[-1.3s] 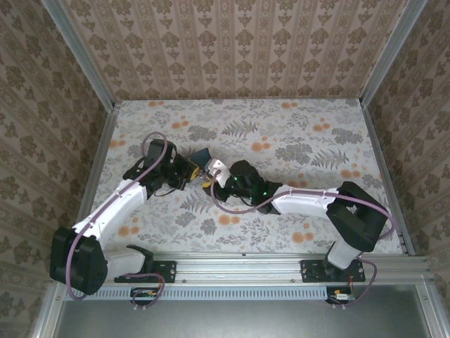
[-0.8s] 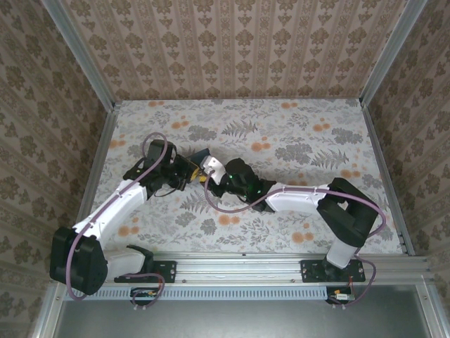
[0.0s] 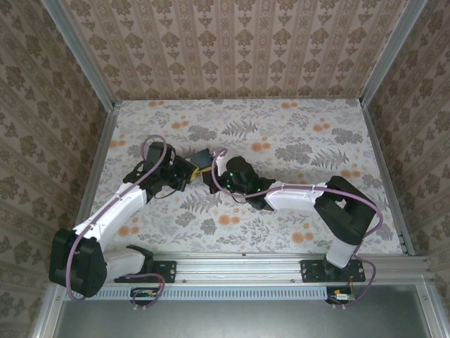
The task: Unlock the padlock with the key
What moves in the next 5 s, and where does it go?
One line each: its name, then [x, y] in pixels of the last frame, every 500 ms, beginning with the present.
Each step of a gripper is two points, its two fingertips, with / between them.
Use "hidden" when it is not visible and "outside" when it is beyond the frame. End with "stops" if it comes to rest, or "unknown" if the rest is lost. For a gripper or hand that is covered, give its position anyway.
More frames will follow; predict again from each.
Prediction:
robot's right gripper: [201, 173]/[202, 172] [203, 169]/[203, 170] [203, 172]/[203, 173] [216, 170]/[219, 172] [204, 185]/[209, 175] [201, 183]/[204, 173] [199, 182]/[202, 173] [200, 176]/[201, 174] [201, 167]/[201, 167] [205, 167]/[205, 167] [205, 168]/[205, 168]

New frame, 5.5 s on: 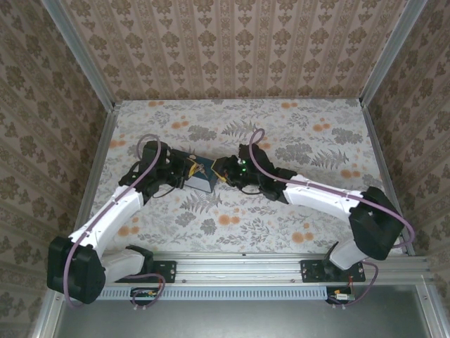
robot's right gripper: [213, 167]/[217, 172] [210, 178]/[216, 169] [201, 180]/[205, 167] [201, 174]/[203, 167] [202, 170]/[202, 169] [203, 166]/[203, 166] [206, 163]/[207, 163] [209, 161]/[215, 156] [204, 176]/[208, 169] [206, 171]/[208, 167] [204, 167]/[205, 166]

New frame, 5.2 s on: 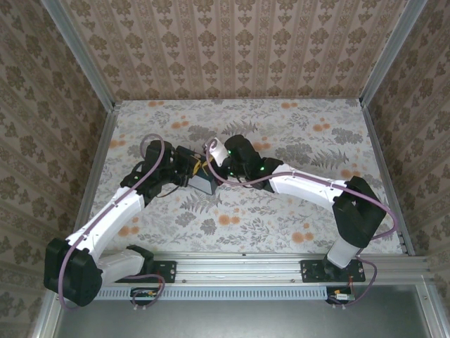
dark blue book-shaped lock box: [198, 170] [199, 169] [200, 167] [199, 166] [200, 167] [205, 173] [202, 175] [202, 175] [202, 176] [205, 179] [210, 186]
bunch of silver keys: [202, 162] [203, 162] [204, 161] [204, 160] [205, 160] [208, 164] [206, 168] [207, 173] [207, 174] hidden [218, 179]
robot's left gripper: [198, 164]/[198, 163] [199, 163]/[199, 162] [201, 162]/[201, 161] [203, 161]/[203, 160] [203, 159]/[203, 158] [207, 154]/[207, 154] [190, 154]/[191, 154] [181, 164]/[184, 161] [170, 164]/[175, 158] [169, 161]/[174, 155] [185, 157]/[192, 153]
robot's right gripper: [204, 166]/[204, 166] [203, 165]/[203, 165] [206, 169]/[211, 164] [209, 167]/[210, 164] [210, 165]/[210, 164] [208, 161]/[209, 161] [213, 163]/[216, 163] [216, 166]/[225, 162] [202, 172]/[212, 161] [207, 169]/[211, 163] [218, 176]/[219, 170]

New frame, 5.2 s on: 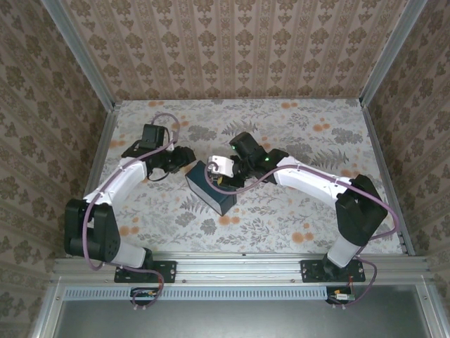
robot's left gripper: [188, 163]/[195, 159] [188, 165]/[197, 162] [189, 168]/[198, 164] [189, 171]/[198, 168] [188, 172]/[198, 169] [188, 173]/[197, 170] [188, 175]/[198, 171] [188, 174]/[197, 171] [187, 172]/[197, 168] [196, 173]/[205, 170] [205, 169]/[211, 167]
robot's right gripper: [219, 180]/[220, 174] [223, 182]/[223, 174] [225, 173]/[229, 160] [224, 173]/[231, 165] [225, 180]/[232, 174] [225, 185]/[229, 180] [222, 191]/[227, 182] [226, 190]/[232, 179] [224, 189]/[227, 182] [227, 190]/[227, 184] [229, 185]/[228, 179]

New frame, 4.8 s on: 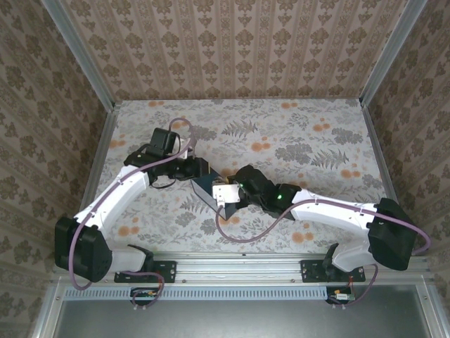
dark blue book-shaped lock box: [217, 192] [221, 187] [221, 187] [221, 186] [221, 186] [221, 186] [221, 186] [220, 187] [221, 186] [221, 184] [225, 184]
robot's left gripper: [202, 172]/[209, 171] [211, 172]/[217, 170] [207, 167]/[212, 165] [211, 179]/[217, 177] [213, 177]/[218, 175] [213, 177]/[218, 175] [213, 177]/[218, 174] [208, 179]/[213, 176] [210, 184]/[214, 180] [209, 188]/[214, 184] [202, 179]/[207, 175]
robot's right gripper: [227, 187]/[227, 181] [228, 178]/[227, 173] [233, 172]/[236, 161] [231, 164]/[241, 158] [227, 173]/[236, 170] [226, 176]/[234, 174] [223, 181]/[229, 179] [221, 185]/[228, 183] [220, 183]/[226, 183] [222, 183]/[225, 182] [228, 183]/[232, 181]

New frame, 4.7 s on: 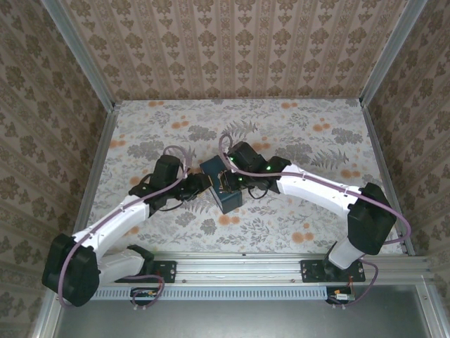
dark blue book-shaped lock box: [221, 184] [227, 184] [231, 184] [231, 183] [232, 183] [235, 181] [237, 180] [238, 180] [241, 177] stops
bunch of silver keys: [223, 182] [229, 179] [234, 177] [235, 177] [237, 177] [240, 175] [241, 174] [241, 174] [245, 172] [248, 170] [248, 171]
robot's left gripper: [207, 187]/[212, 183] [205, 168]/[210, 164] [217, 170]/[222, 169] [211, 161]/[219, 166] [220, 163]/[229, 172] [224, 160]/[234, 168] [228, 154]/[238, 161] [223, 159]/[233, 170] [224, 158]/[234, 169] [232, 154]/[241, 162] [228, 154]/[234, 163]
robot's right gripper: [224, 183]/[227, 182] [231, 182]/[234, 180] [236, 180]/[239, 176] [239, 178]/[241, 174] [241, 176]/[243, 172] [243, 175]/[245, 171] [243, 175]/[244, 172] [242, 174]/[244, 171] [243, 174]/[244, 171] [251, 170]/[252, 167] [254, 171]/[256, 168]

